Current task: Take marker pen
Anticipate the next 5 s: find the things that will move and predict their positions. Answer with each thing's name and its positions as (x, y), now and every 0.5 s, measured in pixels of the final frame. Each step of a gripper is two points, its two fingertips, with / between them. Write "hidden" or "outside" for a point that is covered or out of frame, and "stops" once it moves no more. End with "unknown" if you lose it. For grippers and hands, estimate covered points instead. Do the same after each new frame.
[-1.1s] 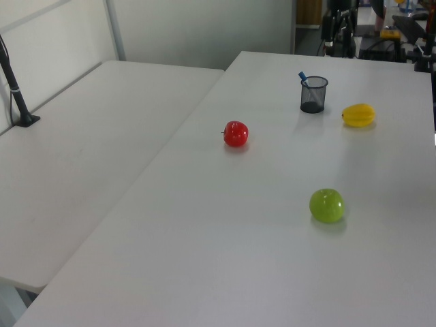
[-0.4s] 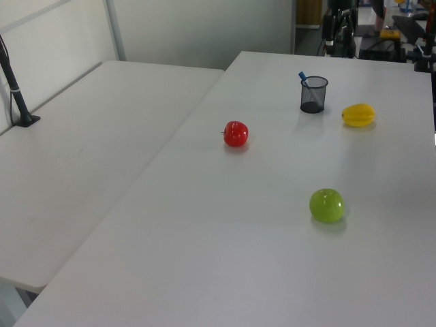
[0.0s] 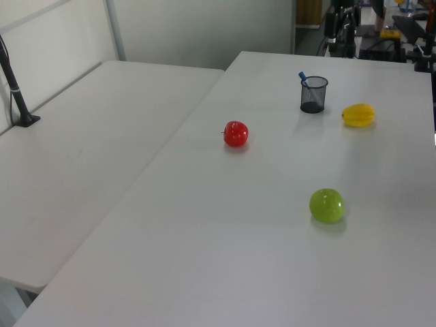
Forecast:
blue and white marker pen: (311, 90) (311, 90) (311, 90) (311, 90) (311, 90) (311, 90) (311, 90) (311, 90) (310, 90) (310, 85) (313, 71)
gripper: (348, 44)/(332, 52) (351, 36)/(334, 43) (355, 28)/(339, 34) (342, 32)/(325, 37) (326, 44)/(309, 48) (311, 58)/(295, 63) (309, 69)/(295, 77) (303, 72)/(295, 77) (301, 73)/(296, 76) (300, 72)/(297, 73) (304, 53)/(301, 54)

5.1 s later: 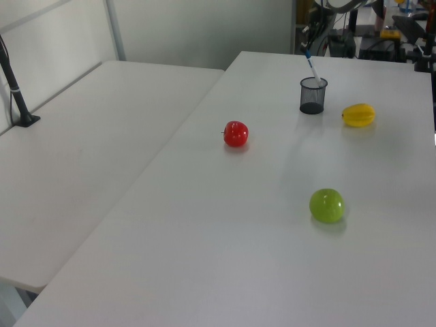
blue and white marker pen: (313, 68) (324, 63) (337, 73) (346, 95) (350, 123) (349, 148) (348, 166) stops
gripper: (305, 50)/(302, 52) (314, 39)/(311, 40) (322, 55)/(319, 56) (325, 79)/(323, 80) (326, 112)/(325, 114) (325, 144)/(324, 146) (324, 150)/(323, 154) (321, 151)/(318, 157) (318, 132)/(311, 146) (331, 84)/(320, 94) (345, 62)/(334, 71)

